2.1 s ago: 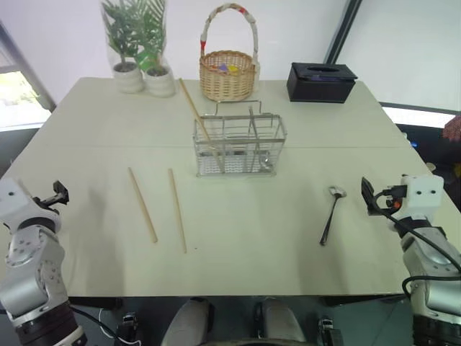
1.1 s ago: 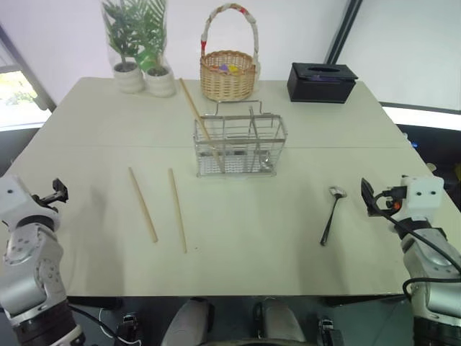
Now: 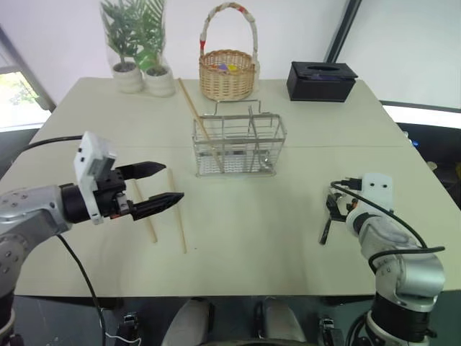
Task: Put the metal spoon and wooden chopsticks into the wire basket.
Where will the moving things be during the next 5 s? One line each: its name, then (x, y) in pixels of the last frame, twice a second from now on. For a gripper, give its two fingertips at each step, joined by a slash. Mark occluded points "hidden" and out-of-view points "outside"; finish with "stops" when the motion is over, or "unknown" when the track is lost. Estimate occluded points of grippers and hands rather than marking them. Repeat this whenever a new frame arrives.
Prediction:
metal spoon: (332, 214) (326, 211) (327, 204) (314, 126) (274, 102) (253, 128) (253, 134) (256, 134) (264, 134) stops
wooden chopstick: (143, 205) (137, 208) (135, 209) (133, 209) (133, 210) (133, 210) (134, 209) (138, 207) (145, 204) (133, 202) (155, 126)
wooden chopstick: (177, 210) (173, 213) (171, 213) (169, 214) (169, 214) (169, 214) (170, 213) (174, 212) (179, 210) stops
left gripper: (184, 194)/(166, 167) (192, 192)/(174, 161) (189, 189)/(172, 160) (188, 182)/(170, 153) (183, 173)/(163, 145) (166, 144)/(139, 122) (150, 144)/(122, 132) (138, 174)/(115, 172) (135, 180)/(124, 179) (129, 177)/(124, 177) (146, 80)/(141, 80)
right gripper: (329, 196)/(357, 195) (320, 195)/(343, 197) (325, 192)/(333, 193) (317, 107)/(322, 108) (273, 64)/(281, 65) (261, 60)/(286, 58) (273, 98)/(300, 84) (282, 177)/(295, 143) (277, 182)/(291, 150) (278, 177)/(293, 146) (282, 174)/(300, 147)

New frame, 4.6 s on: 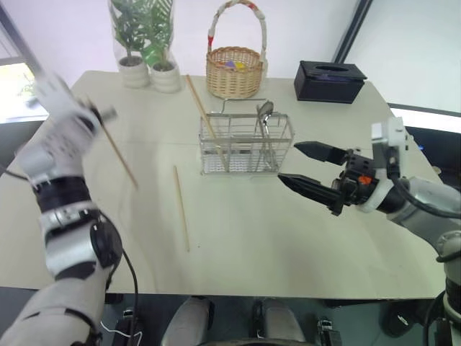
wooden chopstick: (112, 142) (166, 122) (210, 108) (213, 115) (214, 116) (215, 116) (215, 116) (217, 116) (213, 118) (204, 122) (203, 123)
wooden chopstick: (181, 208) (181, 210) (180, 211) (177, 212) (179, 211) (179, 211) (179, 210) (156, 161) (155, 81) (205, 79) (208, 97)
left gripper: (94, 109)/(89, 109) (159, 73)/(154, 73) (213, 43)/(203, 43) (223, 34)/(189, 36) (159, 103)/(127, 104) (159, 146)/(137, 146) (175, 173)/(165, 173) (151, 125)/(146, 125) (141, 27)/(136, 27) (196, 14)/(191, 14) (196, 47)/(182, 40)
right gripper: (277, 174)/(293, 145) (284, 174)/(302, 148) (290, 172)/(311, 149) (298, 164)/(319, 143) (290, 166)/(310, 144) (284, 169)/(304, 147) (278, 172)/(299, 151) (279, 169)/(299, 148) (282, 163)/(302, 142) (284, 162)/(306, 144) (296, 162)/(319, 142)

